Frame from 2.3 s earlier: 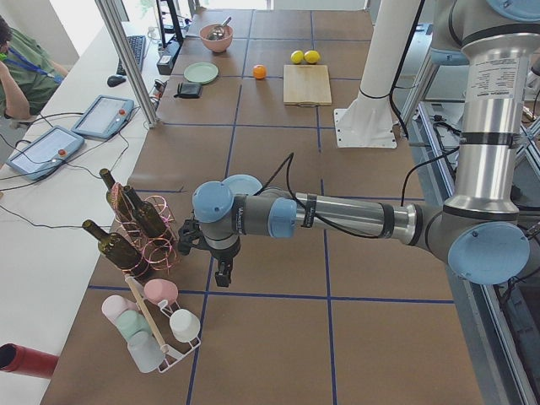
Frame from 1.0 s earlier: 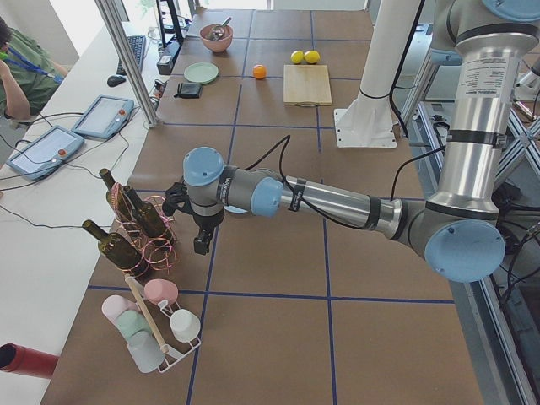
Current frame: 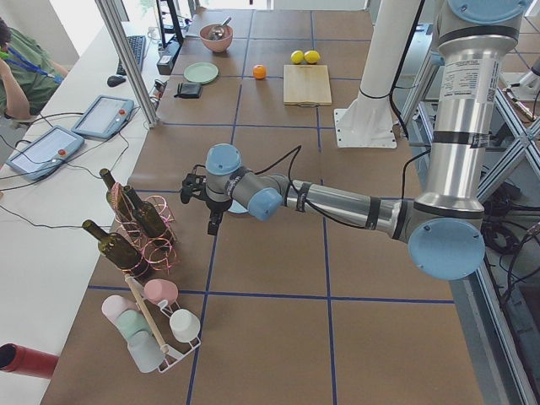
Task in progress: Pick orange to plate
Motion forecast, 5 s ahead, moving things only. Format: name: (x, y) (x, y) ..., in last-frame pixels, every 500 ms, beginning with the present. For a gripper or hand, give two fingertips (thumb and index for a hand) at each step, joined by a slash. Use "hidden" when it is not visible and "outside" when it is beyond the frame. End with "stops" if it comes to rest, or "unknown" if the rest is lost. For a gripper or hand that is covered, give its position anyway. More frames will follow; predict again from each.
light blue plate: (240, 194) (240, 194) (240, 194) (240, 194) (240, 194) (240, 194) (237, 189) (228, 172) (220, 155) (237, 131) (247, 126)
robot's left gripper: (216, 230)/(222, 207) (232, 224)/(234, 203) (235, 224)/(237, 205) (235, 223)/(237, 205) (236, 221)/(237, 207) (237, 219)/(238, 210) (238, 213)/(238, 213) (232, 204)/(232, 203) (219, 170)/(219, 170) (236, 146)/(236, 146) (252, 135)/(252, 135)
robot's right gripper: (251, 5)/outside (250, 6)/(249, 0) (250, 7)/(249, 1) (250, 7)/(249, 1) (250, 6)/(248, 1) (250, 6)/(248, 1) (249, 6)/(248, 0) (249, 6)/(248, 0) (250, 9)/(248, 3) (251, 19)/(251, 13) (253, 29)/(254, 22)

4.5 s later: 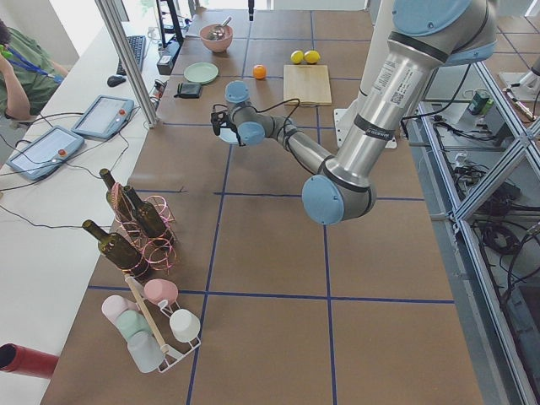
light blue plate: (238, 129) (248, 126) (259, 122) stops
robot's left gripper: (238, 145)/(238, 145) (253, 135)/(253, 134) (263, 133)/(262, 133) (265, 138)/(263, 129) (251, 138)/(248, 120) (242, 140)/(241, 122) (240, 144)/(239, 125) (239, 144)/(239, 125) (239, 144)/(239, 126) (237, 149)/(238, 131) (225, 176)/(233, 158)
robot's right gripper: (251, 20)/(251, 13) (253, 30)/(254, 23) (254, 39)/(255, 32) (254, 41)/(255, 34) (257, 51)/(258, 43) (257, 67)/(258, 58) (257, 73)/(257, 63) (259, 75)/(259, 65) (259, 78)/(259, 69) stops

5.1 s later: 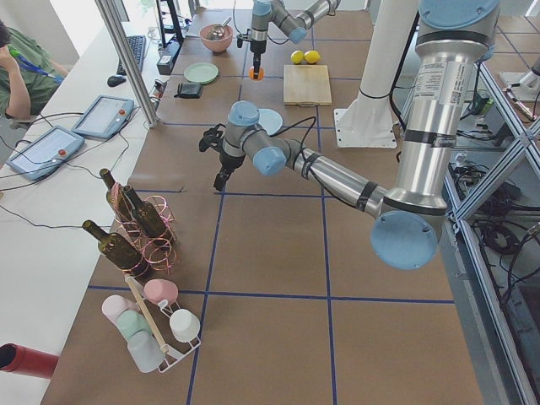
orange: (256, 73) (257, 86) (259, 99) (261, 112) (261, 115) stops
robot's left gripper: (221, 185)/(231, 168) (213, 214)/(227, 197) (217, 246)/(229, 226) (215, 255)/(226, 233) (215, 256)/(225, 234) (216, 258)/(226, 235) (228, 263)/(238, 238) (236, 286)/(242, 256) (233, 291)/(238, 260) stops
robot's right gripper: (255, 78)/(255, 71) (258, 89)/(259, 82) (259, 109)/(259, 101) (260, 122)/(260, 112) (261, 123)/(260, 112) (256, 107)/(256, 97) (254, 67)/(251, 57) (251, 38)/(248, 29) (254, 20)/(251, 12) (258, 8)/(256, 2) (261, 7)/(260, 0)

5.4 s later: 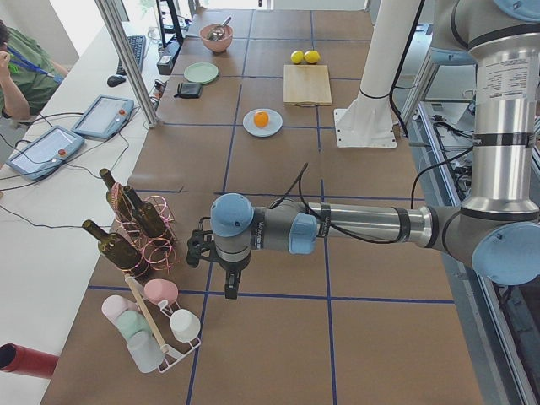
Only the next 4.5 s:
person's hand: (8, 56)/(6, 53) (12, 55)/(11, 55) (15, 55)/(17, 56) (19, 55)/(22, 58) (14, 55)/(18, 59) (12, 55)/(14, 58) stops
robot's left gripper: (233, 292)/(238, 261) (233, 292)/(238, 261) (234, 292)/(238, 261) (234, 293)/(239, 262) (239, 300)/(242, 268) stops

